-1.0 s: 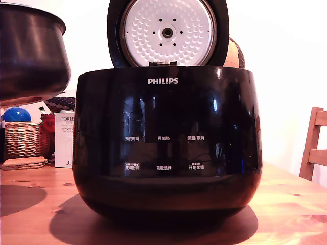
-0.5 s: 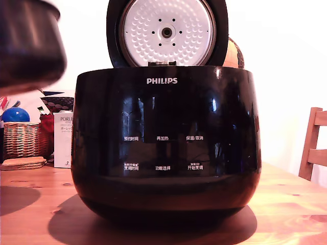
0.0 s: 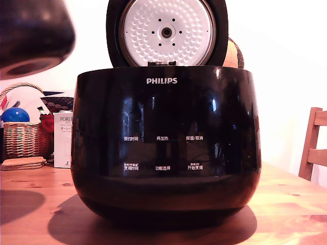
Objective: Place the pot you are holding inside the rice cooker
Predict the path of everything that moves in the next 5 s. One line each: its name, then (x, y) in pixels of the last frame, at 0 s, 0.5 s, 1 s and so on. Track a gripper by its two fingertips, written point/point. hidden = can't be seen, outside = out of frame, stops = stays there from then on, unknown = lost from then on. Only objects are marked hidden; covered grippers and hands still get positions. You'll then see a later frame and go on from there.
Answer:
dark metal inner pot: (19, 27) (47, 25) (74, 23) (120, 27) (150, 34) (157, 43) (165, 53) (164, 73) (163, 75) (164, 74) (164, 73)
black robot gripper: outside outside outside outside outside outside (138, 33)/(143, 30) (152, 51)/(155, 46) (163, 53)/(164, 48) (169, 51)/(169, 47) (172, 50)/(172, 46)

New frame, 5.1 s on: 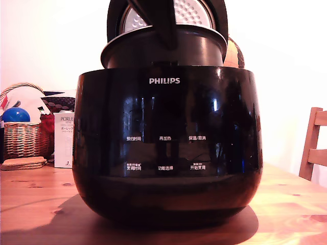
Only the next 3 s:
dark metal inner pot: (165, 73) (164, 81) (164, 90) (164, 99) (165, 107) (166, 112) (166, 112)
black robot gripper: (173, 50)/(172, 45) (167, 57)/(168, 53) (162, 65)/(163, 61) (161, 69)/(162, 64) (164, 69)/(163, 64) (166, 69)/(164, 63) outside

